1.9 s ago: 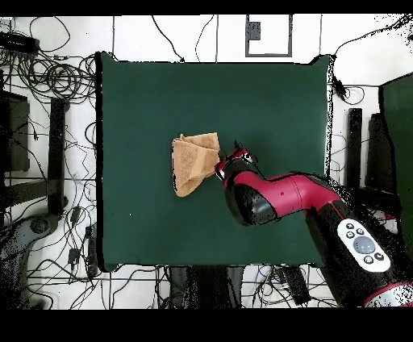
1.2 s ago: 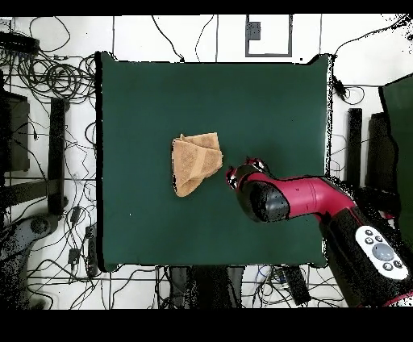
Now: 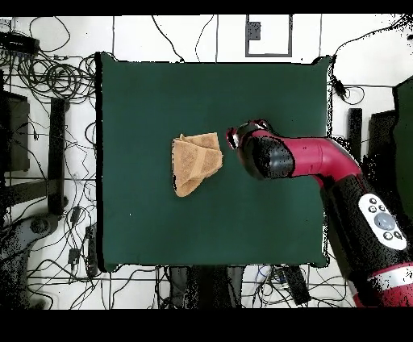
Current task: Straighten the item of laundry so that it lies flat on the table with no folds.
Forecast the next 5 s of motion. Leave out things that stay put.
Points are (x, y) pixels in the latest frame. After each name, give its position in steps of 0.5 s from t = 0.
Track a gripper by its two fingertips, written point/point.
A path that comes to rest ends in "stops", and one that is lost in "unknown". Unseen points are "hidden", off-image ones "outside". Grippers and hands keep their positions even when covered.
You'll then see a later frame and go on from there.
robot gripper: (231, 132)/(247, 125) (230, 130)/(245, 123) (223, 140)/(235, 130) (220, 141)/(228, 130) (215, 143)/(221, 131) (212, 147)/(217, 135) (211, 152)/(219, 140) (211, 151)/(221, 140) (212, 148)/(222, 136) (212, 144)/(221, 133) (212, 143)/(221, 132)

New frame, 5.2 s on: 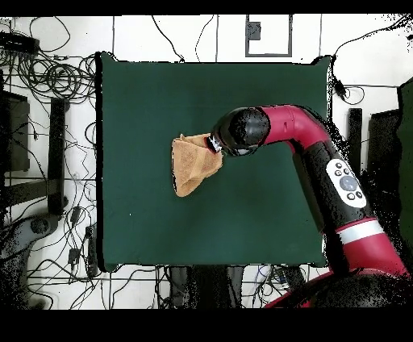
tan towel: (196, 160) (196, 160) (196, 160) (196, 160) (196, 160) (196, 160) (196, 160) (196, 160) (196, 160) (201, 156) (211, 146)
robot gripper: (212, 143)/(221, 132) (214, 145)/(223, 133) (215, 145)/(224, 134) (214, 146)/(223, 135) (213, 147)/(222, 135) (212, 146)/(221, 135) (212, 143)/(217, 136) (213, 141)/(216, 138) (214, 140)/(216, 138) (221, 135)/(222, 133) (231, 127)/(233, 125)

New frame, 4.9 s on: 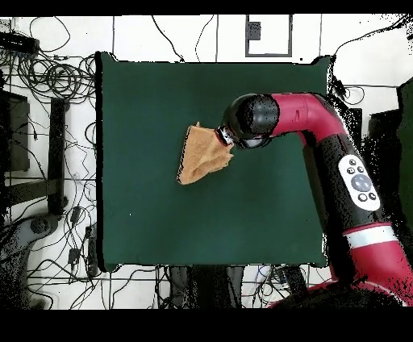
tan towel: (206, 150) (223, 136) (258, 130) (268, 136) (260, 125) (255, 110) (247, 97) (236, 91) (233, 94) (232, 98) (228, 101)
robot gripper: (227, 130)/(229, 127) (241, 122)/(243, 119) (271, 118)/(273, 115) (274, 115)/(276, 112) (267, 106)/(269, 104) (259, 93)/(261, 91) (247, 84)/(250, 83) (228, 78)/(231, 79) (217, 87)/(219, 89) (218, 102)/(220, 104) (216, 118)/(217, 121)

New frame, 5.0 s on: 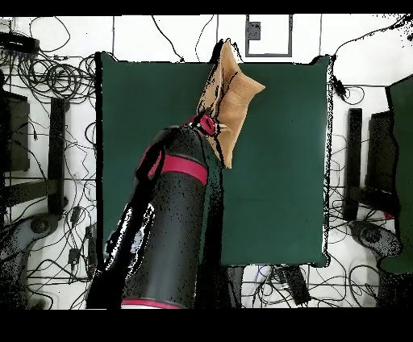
tan towel: (228, 101) (228, 101) (229, 101) (230, 101) (226, 102) (220, 104) (217, 106) (214, 113) (210, 114) (206, 112) (203, 110)
robot gripper: (216, 118)/(217, 121) (224, 124)/(226, 127) (221, 122)/(223, 125) (212, 119)/(214, 122) (199, 122)/(201, 124) (185, 127)/(187, 129) (177, 132)/(178, 135) (174, 139)/(176, 141) (170, 138)/(172, 141) (159, 131)/(161, 133) (153, 129)/(155, 131)

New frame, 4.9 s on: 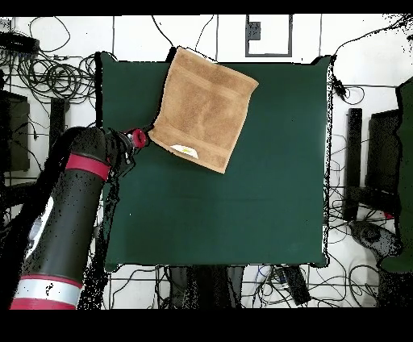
robot gripper: (152, 127)/(154, 130) (155, 132)/(157, 135) (152, 131)/(158, 132) (150, 131)/(159, 129) (149, 131)/(160, 129) (161, 124)/(175, 122) (161, 109)/(177, 109) (160, 102)/(176, 103) (164, 105)/(181, 106) (177, 111)/(193, 113) (187, 116)/(203, 119)

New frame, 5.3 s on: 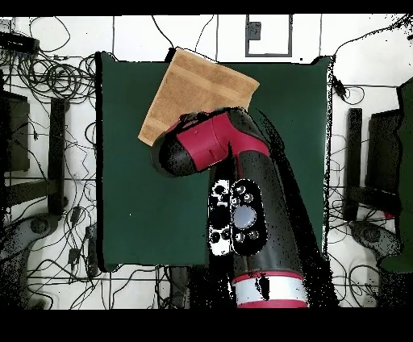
robot gripper: (192, 118)/(207, 122) (190, 117)/(206, 121) (190, 117)/(206, 121) (191, 122)/(205, 126) (192, 130)/(206, 133) (193, 137)/(206, 141) (193, 136)/(206, 140) (191, 132)/(204, 136) stops

